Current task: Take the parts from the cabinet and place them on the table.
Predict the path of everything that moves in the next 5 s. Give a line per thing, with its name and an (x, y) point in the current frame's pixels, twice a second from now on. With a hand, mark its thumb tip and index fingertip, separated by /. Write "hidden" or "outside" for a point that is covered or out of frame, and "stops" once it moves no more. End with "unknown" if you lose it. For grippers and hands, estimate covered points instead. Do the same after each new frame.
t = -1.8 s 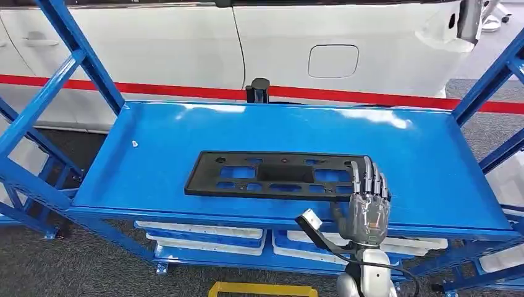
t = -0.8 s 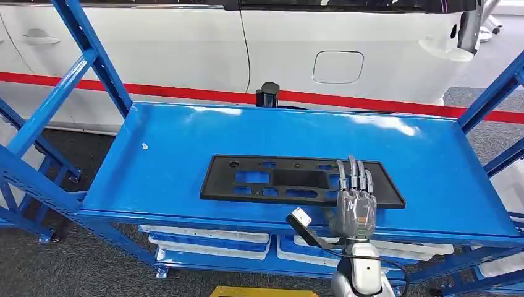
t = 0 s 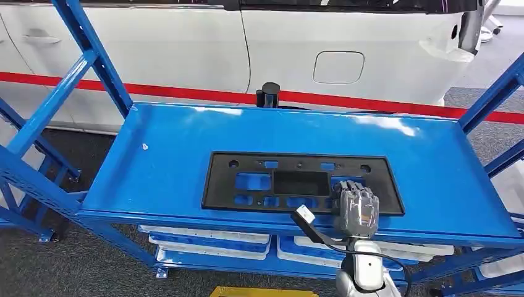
black plastic license plate holder: (302, 183) (303, 183) (303, 184) (305, 185) (305, 180) (314, 175) (341, 160) (368, 145) (393, 150) (385, 152) (370, 151)
right five-fingered robot hand: (336, 200)/(341, 184) (336, 200)/(341, 184) (337, 201)/(341, 186) (339, 205)/(343, 190) (346, 206)/(350, 190) (363, 207)/(368, 188) (374, 200)/(382, 185) (385, 194)/(396, 183) (378, 187)/(393, 180) stops

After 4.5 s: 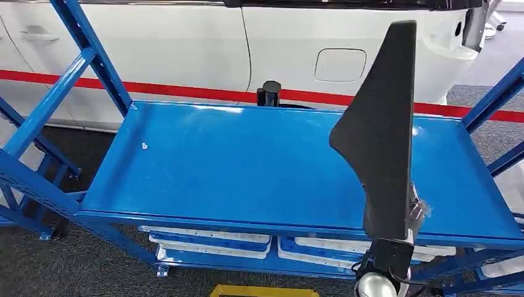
black plastic license plate holder: (385, 152) (370, 151) (373, 150) (376, 149) (372, 148) (368, 148) (367, 149) (364, 149) (411, 149) (424, 148) (401, 148)
right five-fingered robot hand: (377, 188)/(391, 180) (379, 190)/(391, 181) (380, 188)/(392, 179) (381, 185)/(393, 176) (380, 187)/(391, 178) (379, 190)/(390, 180) (378, 190)/(389, 181) (377, 191)/(388, 182) (400, 187)/(412, 179) (409, 188)/(421, 180) (401, 189)/(413, 181)

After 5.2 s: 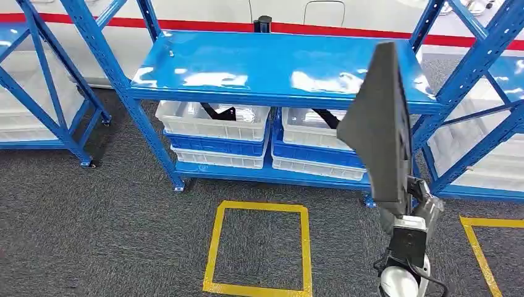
black plastic license plate holder: (385, 148) (377, 142) (370, 121) (371, 114) (424, 134) (488, 153) (522, 190) (446, 158) (397, 147) (366, 150) (335, 154)
right five-fingered robot hand: (395, 190)/(407, 181) (386, 185)/(398, 176) (368, 168)/(382, 160) (363, 163)/(377, 155) (397, 180)/(410, 171) (440, 198)/(454, 190) (472, 217)/(488, 209) (411, 188)/(424, 181) (380, 178)/(391, 172) (368, 183)/(378, 175) (357, 188)/(365, 177)
left five-fingered robot hand: outside outside outside outside (188, 289)/(161, 284) (202, 284)/(177, 273) (206, 276)/(182, 262) outside outside outside outside

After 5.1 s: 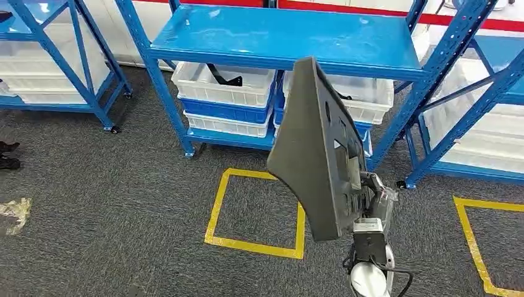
black plastic license plate holder: (329, 155) (323, 152) (317, 150) (311, 151) (308, 149) (313, 146) (316, 142) (313, 140) (308, 139) (302, 141) (300, 141)
right five-fingered robot hand: (355, 189)/(363, 178) (350, 186)/(358, 175) (345, 183)/(353, 172) (341, 182)/(349, 170) (338, 179)/(345, 168) (340, 177)/(348, 166) (341, 175)/(349, 164) (339, 174)/(346, 163) (334, 172)/(341, 161) (330, 172)/(337, 161) (329, 171)/(336, 161)

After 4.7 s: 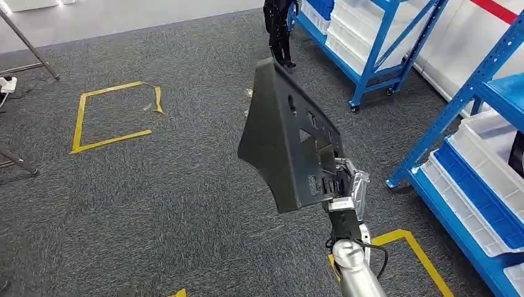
black plastic license plate holder: (300, 143) (300, 140) (300, 140) (296, 142) (293, 142) (296, 140) (292, 140) (289, 140) (285, 142) stops
right five-fingered robot hand: (329, 172)/(337, 162) (328, 171)/(336, 160) (327, 171)/(334, 160) (324, 171)/(331, 160) (322, 172)/(329, 161) (321, 172)/(329, 161) (321, 171)/(328, 160) stops

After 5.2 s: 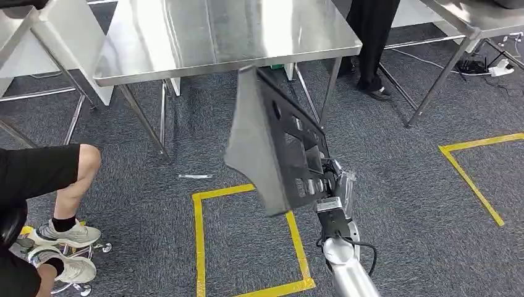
black plastic license plate holder: (287, 147) (286, 146) (284, 144) (281, 141) (281, 140) (282, 140) (281, 140) (280, 140) stops
right five-fingered robot hand: (319, 175)/(325, 162) (318, 173)/(323, 161) (315, 170)/(321, 159) (312, 167)/(319, 156) stops

